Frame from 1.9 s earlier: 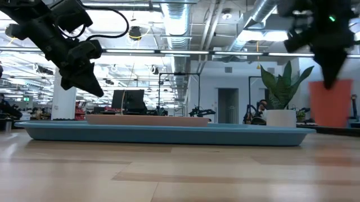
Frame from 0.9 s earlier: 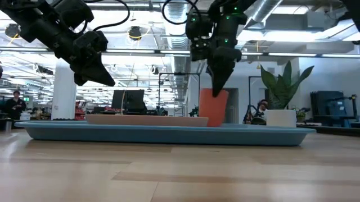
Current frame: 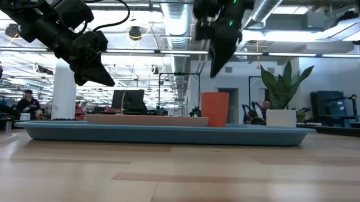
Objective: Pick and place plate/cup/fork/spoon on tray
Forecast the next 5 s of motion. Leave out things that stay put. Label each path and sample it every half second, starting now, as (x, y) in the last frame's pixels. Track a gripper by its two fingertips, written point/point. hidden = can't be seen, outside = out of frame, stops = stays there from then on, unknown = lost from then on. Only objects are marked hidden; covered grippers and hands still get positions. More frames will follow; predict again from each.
orange cup: (214, 111) (214, 111) (214, 111) (214, 111) (214, 111) (214, 111) (214, 111) (206, 99) (175, 77) (135, 86) (116, 104)
robot's left gripper: (113, 85)/(113, 85) (121, 74)/(121, 74) (145, 64)/(145, 64) (183, 65)/(183, 65) (211, 66)/(213, 65) (221, 83)/(222, 83) (216, 95)/(217, 97) (208, 100)/(208, 100) (184, 60)/(184, 60) (128, 80)/(128, 80) (122, 96)/(122, 96)
robot's right gripper: (215, 75)/(213, 77) (224, 57)/(224, 57) (234, 64)/(234, 64) (240, 78)/(240, 78) (240, 77)/(240, 78) (240, 79)/(240, 79) (240, 79)/(240, 80) (240, 79)/(240, 80) (241, 81)/(241, 81) stops

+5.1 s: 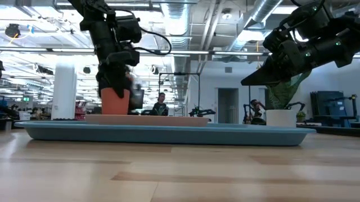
robot's left gripper: (121, 98)/(121, 98) (123, 97)/(123, 97) (123, 101)/(123, 101) (124, 99)/(125, 99) (124, 91)/(125, 91) (125, 74)/(125, 73) (126, 57)/(126, 57) (113, 51)/(113, 51) (113, 53)/(113, 53) (112, 60)/(112, 60) (112, 60)/(112, 60)
robot's right gripper: (241, 82)/(241, 82) (241, 82)/(241, 82) (241, 82)/(241, 82) (241, 82)/(241, 82) (242, 82)/(241, 83) (240, 80)/(240, 80) (237, 69)/(237, 69) (251, 73)/(251, 73) (304, 78)/(304, 79) outside outside

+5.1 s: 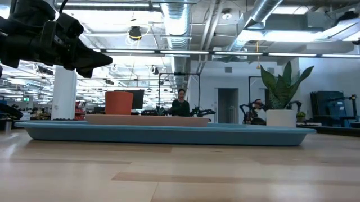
fork with pink handle: hidden hidden hidden hidden hidden (255, 106) (230, 122) (226, 126) (226, 126) (222, 129) (222, 130)
robot's right gripper: outside outside outside outside (348, 86)/(351, 87) (240, 104)/(241, 104) (220, 122)/(222, 122) (221, 125)/(223, 125) (220, 125)/(222, 125) (219, 133)/(220, 134) (220, 133)/(223, 133)

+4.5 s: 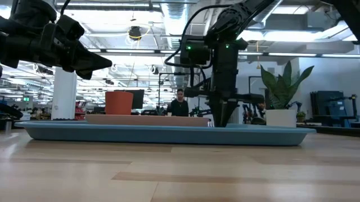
robot's left gripper: (111, 64)/(111, 64) (111, 65)/(111, 65) (111, 65)/(111, 65) (111, 65)/(111, 65) (111, 65)/(111, 65) (110, 68)/(110, 68) (103, 63)/(103, 63) (65, 66)/(65, 66) outside outside outside
robot's right gripper: (219, 133)/(220, 134) (220, 133)/(223, 133) (217, 133)/(225, 133) (217, 133)/(226, 133) (220, 122)/(229, 122) (243, 117)/(244, 117) (218, 93)/(218, 93) (230, 95)/(230, 95) (232, 93)/(232, 93) stops

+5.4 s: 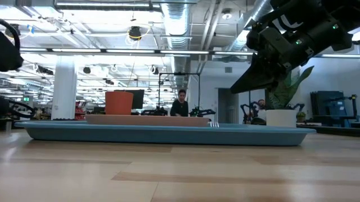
spoon with pink handle: hidden hidden (134, 71) (155, 83) (173, 93) (176, 94) (179, 94) (191, 90) (213, 89) (249, 107) (249, 125)
robot's left gripper: outside (8, 71)/(8, 71) (123, 64)/(123, 64) (154, 82)/(154, 82) (158, 83)/(158, 83) (159, 83)/(159, 83) (162, 81)/(162, 81) (161, 80)/(162, 78) (151, 51)/(151, 45) (127, 16)/(126, 14) (110, 23)/(109, 23)
robot's right gripper: (231, 90)/(231, 91) (232, 89)/(232, 90) (223, 66)/(224, 67) (193, 67)/(197, 71) (168, 89)/(177, 95) (164, 88)/(172, 93) (166, 89)/(170, 92) (168, 90)/(169, 91) (199, 81)/(199, 81) (241, 106)/(242, 107) (239, 127)/(240, 128)

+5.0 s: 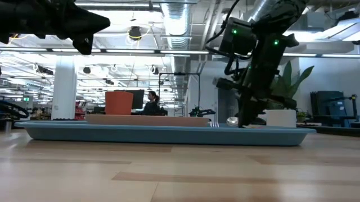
spoon with pink handle: (249, 125) (250, 126) (250, 126) (250, 126) (251, 129) (251, 131) (251, 131) (251, 131) (251, 131) (251, 131) (256, 131)
robot's left gripper: (110, 23)/(109, 23) (108, 25)/(108, 24) (108, 27)/(108, 27) (109, 28)/(108, 28) (109, 28)/(108, 28) (109, 29)/(108, 28) (108, 31)/(107, 30) (88, 47)/(88, 46) (59, 96)/(58, 96) (52, 120)/(52, 120) (49, 122)/(48, 121)
robot's right gripper: (239, 127)/(240, 128) (242, 129)/(244, 129) (243, 130)/(244, 130) (243, 131)/(245, 131) (242, 130)/(247, 132) (244, 131)/(249, 132) (241, 120)/(243, 120) (229, 105)/(229, 106) (269, 116)/(269, 116) (293, 131)/(293, 131) (311, 137)/(310, 137)

